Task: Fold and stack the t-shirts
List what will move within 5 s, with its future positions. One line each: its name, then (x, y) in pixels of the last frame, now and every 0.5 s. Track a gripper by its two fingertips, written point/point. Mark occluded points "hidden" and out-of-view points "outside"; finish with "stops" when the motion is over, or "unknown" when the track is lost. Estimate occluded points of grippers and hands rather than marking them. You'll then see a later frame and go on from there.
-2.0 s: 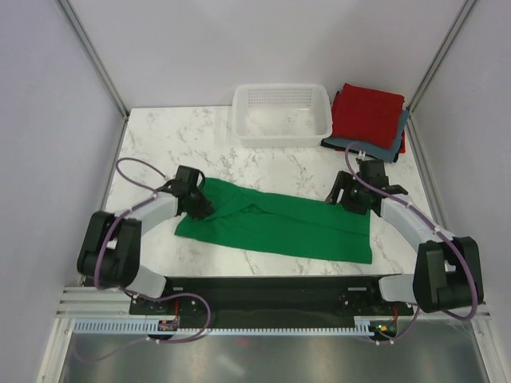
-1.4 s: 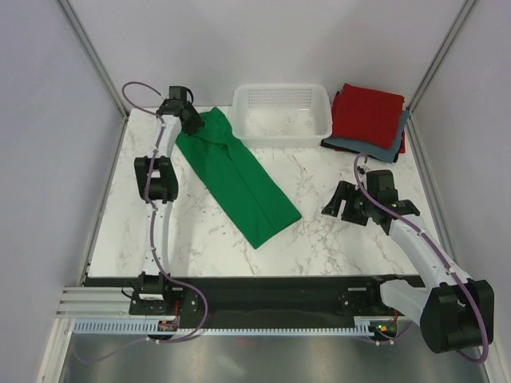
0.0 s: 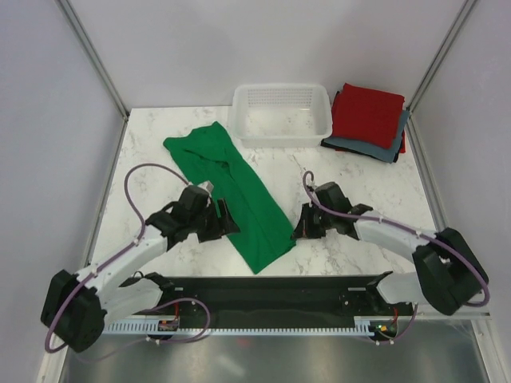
green t-shirt: (233, 195) (233, 203) (233, 203) (233, 203) (229, 194) (223, 182) (222, 180) (221, 179) stops
robot's left gripper: (221, 235)/(238, 229) (226, 273)/(241, 268) (234, 284)/(247, 280) (245, 276)/(245, 276) (241, 258)/(241, 258) (217, 223)/(217, 223) (208, 208)/(208, 208) (206, 202)/(206, 202) (201, 192)/(201, 192) (189, 184)/(198, 175) (191, 184)/(200, 178)
robot's right gripper: (293, 237)/(293, 237) (285, 255)/(285, 255) (285, 254)/(285, 254) (286, 254)/(286, 254) (275, 225)/(275, 225) (260, 181)/(260, 181) (253, 171)/(253, 171) (249, 167)/(249, 167) (246, 159)/(246, 159) (238, 154)/(252, 156) (241, 168)/(254, 170)

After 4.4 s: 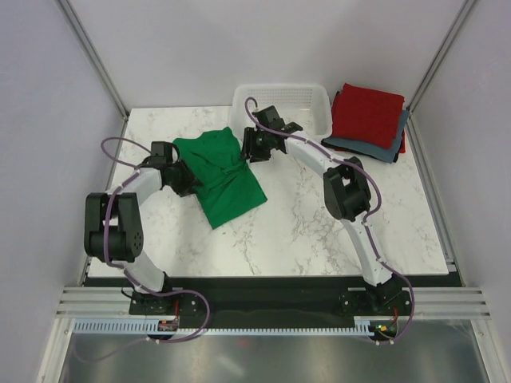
green t-shirt: (220, 176) (220, 176) (220, 176) (220, 176) (221, 183) (224, 205) stops
robot's left gripper: (196, 190)/(202, 185) (184, 177)/(193, 169) (210, 196)/(218, 191) (215, 191)/(223, 187) (187, 155)/(197, 151) (189, 202)/(200, 198) (193, 240)/(205, 232) (190, 251)/(202, 242) (189, 250)/(200, 241) (189, 250)/(199, 241) (194, 253)/(202, 247)
robot's right gripper: (241, 159)/(250, 160) (245, 159)/(259, 161) (243, 198)/(252, 199) (243, 198)/(250, 199) (241, 208)/(249, 210) (238, 241)/(248, 241) (250, 246)/(264, 245) (247, 251)/(258, 251) (252, 247)/(266, 247) (250, 245)/(255, 245) (261, 245)/(261, 245)

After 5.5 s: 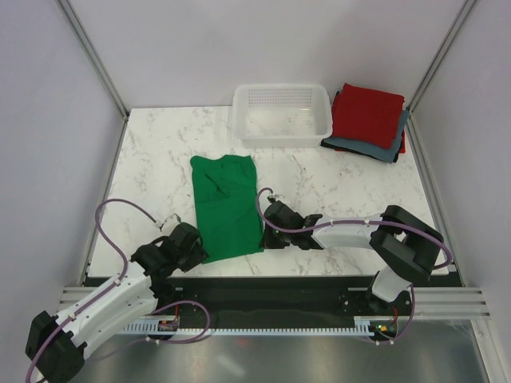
green t-shirt: (227, 207) (227, 207) (231, 209) (239, 211) (244, 203) (241, 202) (242, 195) (242, 188) (243, 187) (253, 195) (259, 200)
robot's left gripper: (198, 260)/(206, 255) (202, 261)/(209, 257) (210, 256)/(210, 256) (211, 243)/(211, 243) (210, 217)/(210, 217) (204, 190)/(204, 190) (209, 179)/(209, 179) (199, 167)/(213, 159) (193, 177)/(209, 169) (209, 205)/(223, 199) (231, 194)/(244, 190)
robot's right gripper: (262, 244)/(262, 244) (263, 243)/(263, 243) (266, 244)/(266, 244) (272, 262)/(272, 262) (281, 214)/(281, 214) (273, 184)/(273, 184) (272, 175)/(272, 175) (265, 162)/(278, 162) (250, 169)/(261, 170) (267, 210)/(276, 212) (266, 196)/(278, 197)

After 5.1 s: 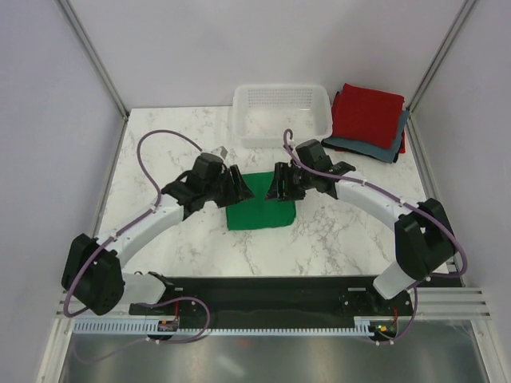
green t-shirt: (259, 201) (261, 199) (257, 200) (256, 200) (257, 201) (269, 190) (299, 155) (317, 112) (329, 93) (346, 93) (356, 104)
robot's left gripper: (239, 200)/(252, 195) (241, 220)/(253, 216) (220, 189)/(241, 188) (183, 208)/(205, 207) (168, 216)/(190, 213) (166, 215)/(188, 212) (165, 215)/(187, 212) (166, 216)/(187, 212) stops
robot's right gripper: (266, 199)/(277, 200) (287, 226)/(297, 227) (292, 219)/(313, 221) (282, 190)/(299, 196) (273, 195)/(277, 197) (283, 178)/(283, 178) (300, 140)/(300, 140) (324, 92)/(324, 92) (337, 72)/(337, 72) (363, 72)/(363, 72) (377, 92)/(377, 92)

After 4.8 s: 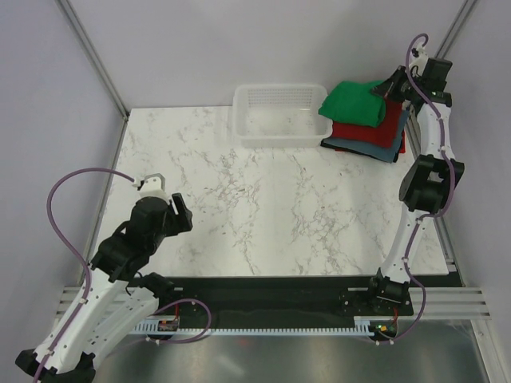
green t-shirt: (354, 103) (360, 106) (361, 106) (360, 106) (364, 105) (367, 110) (368, 112) stops
robot's right gripper: (373, 91)/(373, 91) (389, 93)/(400, 109) (375, 106)/(389, 121) (369, 118)/(372, 120) (381, 117)/(381, 117) (389, 126)/(389, 126) (385, 120)/(396, 136) (371, 112)/(372, 113) (368, 116)/(370, 119) (367, 81)/(380, 91) (327, 179)/(343, 183)

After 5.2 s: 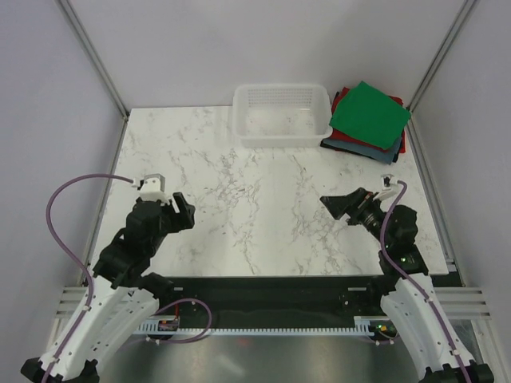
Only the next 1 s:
robot's left gripper: (171, 209)/(193, 207) (167, 200)/(192, 198) (170, 190)/(192, 189)
robot's right gripper: (321, 198)/(335, 200) (312, 211)/(326, 215) (313, 209)/(327, 214)

